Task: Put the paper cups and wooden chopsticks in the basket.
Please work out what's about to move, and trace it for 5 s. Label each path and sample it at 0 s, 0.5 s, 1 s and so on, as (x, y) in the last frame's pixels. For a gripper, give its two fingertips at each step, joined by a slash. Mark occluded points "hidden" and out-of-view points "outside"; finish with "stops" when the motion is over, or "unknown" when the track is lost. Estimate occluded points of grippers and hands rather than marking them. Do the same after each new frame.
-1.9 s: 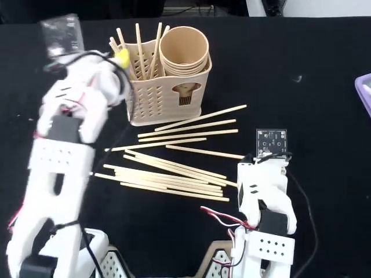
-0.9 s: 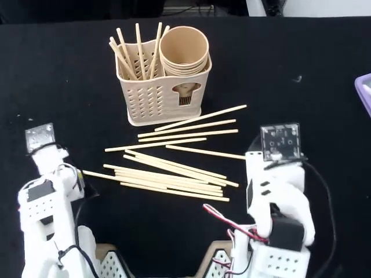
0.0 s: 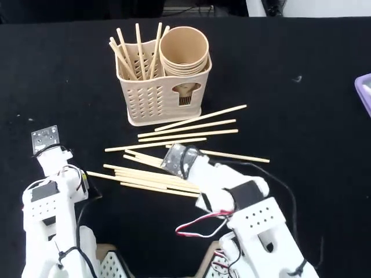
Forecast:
wooden chopstick: (169, 182) (169, 182) (166, 186) (172, 178) (193, 159) (193, 160) (192, 160) (192, 160) (193, 159) (188, 147) (124, 83)
wooden chopstick: (170, 186) (170, 186) (169, 189) (175, 181) (200, 163) (201, 169) (201, 169) (201, 169) (200, 163) (196, 152) (136, 96)
wooden chopstick: (174, 192) (174, 192) (173, 193) (174, 185) (190, 181) (190, 195) stops
right gripper: (196, 182)/(206, 168) (201, 196)/(209, 180) (202, 200)/(209, 186) (204, 191)/(208, 184) (227, 176)/(231, 169) (224, 180)/(233, 167) (208, 173)/(218, 158) (204, 172)/(213, 159) (204, 168)/(209, 162) (197, 154)/(200, 148) (143, 106)/(148, 101)

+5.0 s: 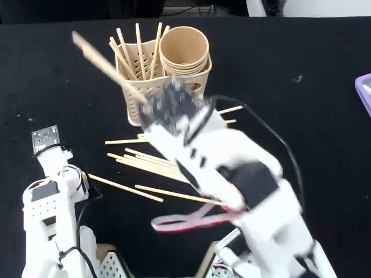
wooden chopstick: (176, 164) (176, 164) (176, 164) (176, 164) (176, 164) (176, 163) (176, 161) (176, 158) (176, 156) stops
wooden chopstick: (174, 170) (174, 170) (174, 170) (174, 170) (174, 170) (174, 168) (174, 164) (174, 156) (174, 147) stops
wooden chopstick: (187, 171) (187, 171) (187, 171) (187, 171) (187, 171) (186, 170) (186, 170) (187, 170) (188, 170) (187, 165) (187, 159)
wooden chopstick: (167, 175) (167, 175) (167, 175) (167, 175) (167, 175) (168, 172) (170, 170) (173, 167) (177, 165) (179, 161) (181, 156)
wooden chopstick: (124, 83) (122, 38) (131, 57) (136, 69) stops
wooden chopstick: (136, 96) (129, 51) (132, 65) (134, 73) stops
right gripper: (143, 106)/(148, 101) (111, 28)/(120, 23) (123, 34)/(136, 28) (143, 78)/(158, 69) (179, 180)/(190, 164) (184, 177)/(191, 166) (188, 173)/(193, 165) (191, 167)/(196, 159) (195, 160)/(199, 154) stops

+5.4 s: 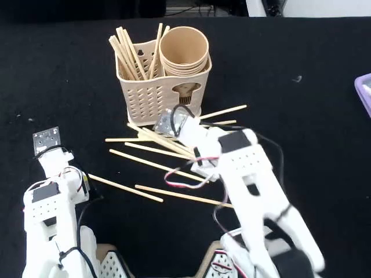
wooden chopstick: (174, 147) (146, 105) (124, 71) (128, 73) (133, 74) (136, 75) stops
wooden chopstick: (187, 153) (160, 115) (138, 83) (137, 82) (136, 82) stops
wooden chopstick: (159, 166) (159, 166) (159, 166) (159, 166) (159, 166) (159, 166) (159, 166) (159, 166) (159, 166) (155, 162) (140, 127)
wooden chopstick: (183, 152) (171, 168) (162, 181) (162, 184) (162, 187) (162, 190) (162, 190) (162, 190) (173, 189) (183, 173) (162, 138)
right gripper: (192, 159)/(196, 152) (169, 124)/(173, 119) (150, 95)/(156, 89) (147, 87)/(157, 79) (144, 78)/(157, 69) (142, 80)/(159, 69) (145, 123)/(161, 111) (147, 166)/(163, 152) (155, 169)/(165, 155) (158, 164)/(162, 159) (148, 134)/(152, 129)

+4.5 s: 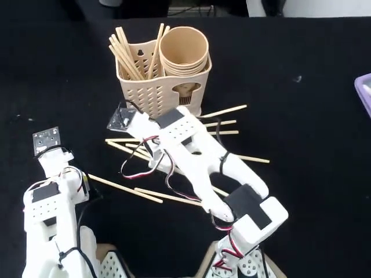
wooden chopstick: (155, 162) (140, 127) (127, 86) (122, 37) (129, 53) (135, 67) (136, 68) stops
wooden chopstick: (183, 173) (162, 138) (142, 97) (128, 46) hidden hidden hidden (146, 68) stops
left gripper: (74, 181)/(85, 177) (74, 181)/(85, 177) (74, 181)/(85, 177) (74, 181)/(85, 177) (74, 181)/(85, 177) (73, 182)/(83, 178) (65, 184)/(75, 180) (57, 187)/(67, 181) (48, 189)/(57, 183) (41, 191)/(49, 184) (41, 191)/(49, 184)
right gripper: (158, 164)/(162, 159) (148, 134)/(152, 129) (135, 95)/(140, 89) (114, 33)/(123, 29) (119, 31)/(132, 28) (126, 44)/(140, 41) (134, 113)/(145, 105) (143, 182)/(151, 168) (143, 195)/(149, 183) (142, 193)/(146, 185) (141, 172)/(145, 167)

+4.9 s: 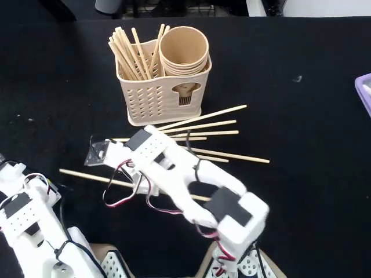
wooden chopstick: (217, 153) (217, 153) (217, 153) (217, 153) (217, 153) (217, 153) (217, 153) (217, 153) (207, 147) (183, 105) (154, 53)
wooden chopstick: (177, 153) (177, 153) (177, 153) (177, 153) (177, 153) (177, 153) (177, 153) (177, 153) (163, 138) (152, 87) (146, 32)
wooden chopstick: (187, 196) hidden hidden (136, 52) (139, 59) (136, 74) stops
wooden chopstick: (112, 181) hidden hidden (126, 20) (134, 34) (136, 64) (136, 71) stops
right gripper: (143, 189)/(146, 184) (135, 104)/(140, 100) (127, 18)/(135, 17) (123, 21)/(132, 19) (133, 47)/(141, 44) (178, 73)/(193, 63) (204, 134)/(216, 121) (208, 158)/(214, 147) (196, 150)/(200, 142) (170, 96)/(178, 90) (138, 29)/(149, 23)

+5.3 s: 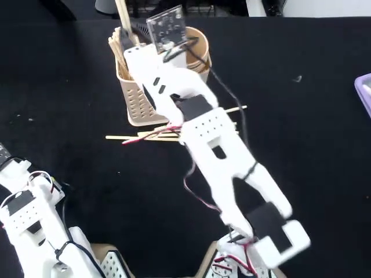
wooden chopstick: (201, 118) (201, 118) (201, 118) (200, 118) (199, 118) (193, 137) (190, 163) (190, 168) stops
wooden chopstick: (187, 129) (187, 129) (187, 129) (187, 129) (187, 129) (188, 137) (188, 144) (188, 145) (188, 145) (188, 145) (188, 160)
wooden chopstick: (188, 135) (188, 135) (188, 135) (188, 135) (188, 135) (189, 139) (190, 147) (190, 148) (190, 148) (190, 148) (188, 162)
wooden chopstick: (156, 139) (156, 139) (156, 139) (156, 139) (156, 139) (156, 145) (156, 148) (157, 148) (157, 148) (157, 148) (156, 156)
wooden chopstick: (138, 53) (138, 66) (137, 79) (137, 87) stops
wooden chopstick: (130, 32) (135, 46) (140, 60) (143, 69) stops
right gripper: (123, 28)/(132, 24) (171, 58)/(183, 54) (219, 88)/(233, 84) (244, 106)/(260, 103) (237, 107)/(249, 105) (231, 124)/(240, 121) (229, 144)/(237, 140) (221, 133)/(233, 127) (216, 158)/(221, 141) (214, 162)/(219, 146) (214, 174)/(218, 166)

